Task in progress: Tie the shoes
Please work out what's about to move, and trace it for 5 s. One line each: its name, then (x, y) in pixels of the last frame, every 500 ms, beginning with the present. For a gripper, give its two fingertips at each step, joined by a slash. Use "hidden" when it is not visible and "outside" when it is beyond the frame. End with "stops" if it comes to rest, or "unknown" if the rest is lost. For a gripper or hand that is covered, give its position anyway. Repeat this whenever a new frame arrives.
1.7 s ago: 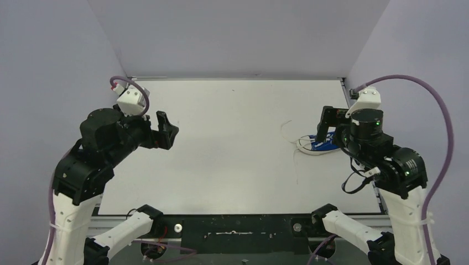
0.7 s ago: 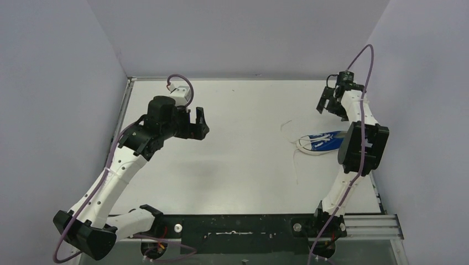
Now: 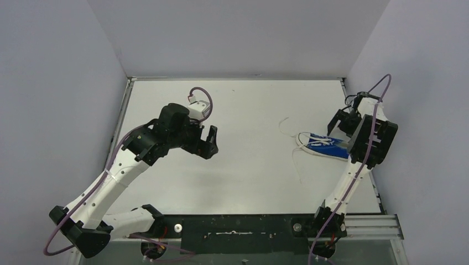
blue sneaker with white laces: (323, 146) (308, 161) (295, 171) (287, 172) (279, 171) (267, 168) (266, 167) (263, 164) stops
robot's left gripper: (197, 140)/(217, 150) (206, 143)/(224, 154) (227, 153)/(243, 159) (258, 167)/(272, 163) (259, 157)/(271, 149) (237, 153)/(250, 150) (227, 171)/(228, 171) (216, 168)/(225, 170) (225, 168)/(234, 172) (225, 166)/(226, 167) (216, 170)/(226, 175)
robot's right gripper: (327, 135)/(345, 146) (304, 154)/(321, 166) (286, 154)/(300, 168) (294, 158)/(310, 170) (272, 165)/(284, 177) (269, 150)/(284, 159) (266, 159)/(277, 164) (280, 147)/(292, 156) (277, 131)/(288, 136) (285, 140)/(287, 140) (301, 151)/(303, 151)

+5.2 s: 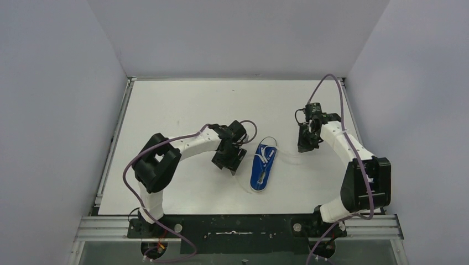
robot's left gripper: (223, 169)/(233, 174) (230, 168)/(230, 169) (213, 172)/(215, 173) (241, 156)/(248, 162) (251, 162)/(252, 163) (250, 155)/(250, 155) (252, 157)/(253, 158) (257, 151)/(257, 151) (260, 151)/(260, 151) stops
robot's right gripper: (300, 151)/(301, 151) (284, 159)/(286, 160) (286, 155)/(287, 155) (298, 152)/(299, 153) (303, 153)/(305, 154) (296, 149)/(297, 150) (273, 143)/(274, 144) (284, 133)/(285, 134) (283, 135)/(284, 136) stops

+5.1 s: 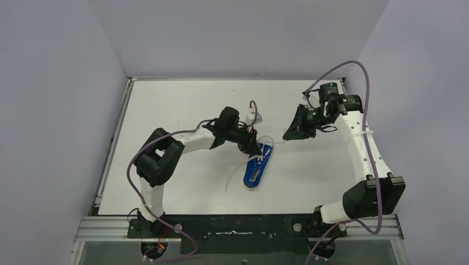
robot's right gripper: (283, 138)/(284, 138) (283, 138)/(284, 138) (283, 137)/(284, 138) (284, 126)/(285, 127) (252, 117)/(253, 118) (256, 121)/(268, 125) (242, 166)/(256, 160) (230, 184)/(238, 177) (244, 183)/(255, 175) (222, 195)/(233, 182) (214, 195)/(225, 182)

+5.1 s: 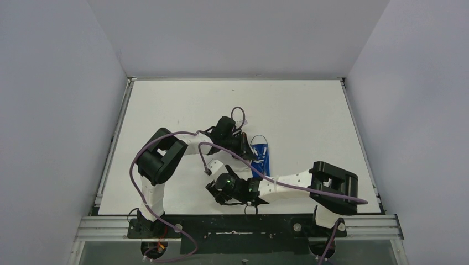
robot's left gripper: (255, 159)/(256, 159) (256, 156)/(256, 156) (256, 156)/(256, 155) (256, 154)/(257, 154) (258, 152)/(258, 152) (261, 151)/(262, 151) stops
robot's right gripper: (216, 193)/(226, 182) (224, 196)/(226, 194) (246, 184)/(247, 183) (292, 139)/(294, 139) (292, 127)/(293, 127) (277, 124)/(278, 124) (285, 146)/(292, 148) (284, 147)/(292, 142) (282, 155)/(286, 148) (286, 156)/(286, 155) (282, 148)/(283, 147)

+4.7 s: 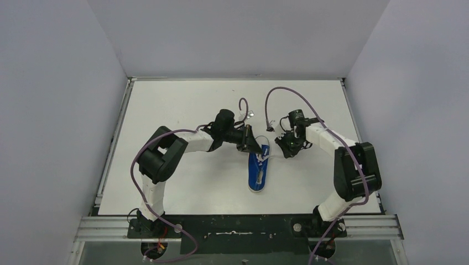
robot's right gripper: (286, 156)/(286, 155) (274, 143)/(275, 142) (270, 134)/(271, 134) (257, 141)/(258, 141) (262, 144)/(263, 145) (269, 133)/(270, 133) (241, 127)/(242, 126) (258, 139)/(259, 139) (261, 147)/(262, 148) stops

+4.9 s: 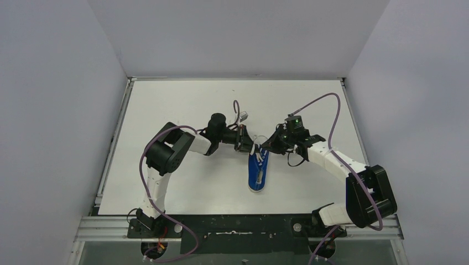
robot's left gripper: (260, 151)/(260, 150) (261, 148)/(261, 147) (262, 146)/(262, 146) (261, 146)/(262, 146) (258, 146)/(259, 145) (237, 146)/(244, 143) (229, 143)/(238, 142) (247, 154)/(249, 153) (252, 154)/(255, 154) (255, 151)/(260, 150) (257, 150)/(258, 150)

